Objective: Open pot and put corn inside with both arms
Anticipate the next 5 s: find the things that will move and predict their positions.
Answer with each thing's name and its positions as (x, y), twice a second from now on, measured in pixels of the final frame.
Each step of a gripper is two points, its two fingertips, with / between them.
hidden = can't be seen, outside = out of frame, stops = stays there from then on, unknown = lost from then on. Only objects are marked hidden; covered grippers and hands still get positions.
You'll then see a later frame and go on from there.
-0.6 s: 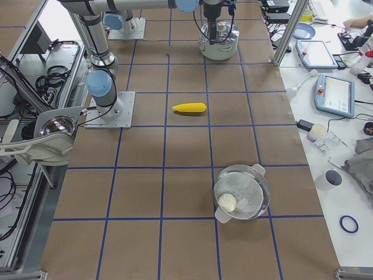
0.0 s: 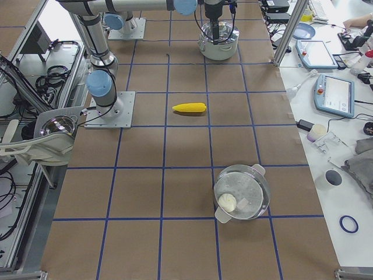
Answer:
yellow corn cob: (190, 108) (190, 108) (190, 108) (190, 108) (190, 108) (190, 108) (190, 108) (190, 108) (190, 107) (200, 91) (211, 67)
glass pot lid: (220, 30) (220, 30) (220, 30) (220, 30) (220, 30) (220, 30) (222, 28) (224, 24) (227, 19) (223, 8) (217, 8)
left gripper: (216, 44)/(216, 40) (215, 46)/(215, 41) (214, 47)/(214, 43) (213, 56)/(213, 51) (212, 70)/(212, 64) (202, 95)/(202, 89) (198, 106)/(198, 99) (197, 109)/(197, 102) (196, 111)/(196, 104) (206, 94)/(206, 88) (216, 70)/(216, 64)
right gripper: outside outside outside outside outside (224, 27)/(222, 23) (225, 25)/(224, 20) (227, 21)/(226, 17) (228, 17)/(228, 14) (224, 5)/(223, 2) (218, 5)/(217, 3)

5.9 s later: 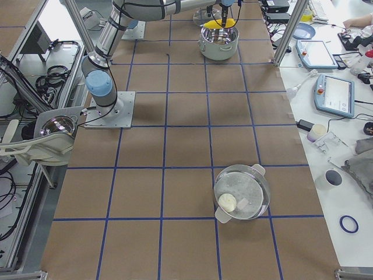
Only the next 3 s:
yellow corn cob: (220, 24) (219, 28) (219, 32) (219, 35) (220, 39) stops
left gripper: (224, 26)/(224, 22) (223, 31)/(223, 26) (222, 34)/(222, 30) (221, 37)/(221, 32) (221, 39)/(221, 35) (215, 41)/(215, 36) (207, 42)/(207, 37)

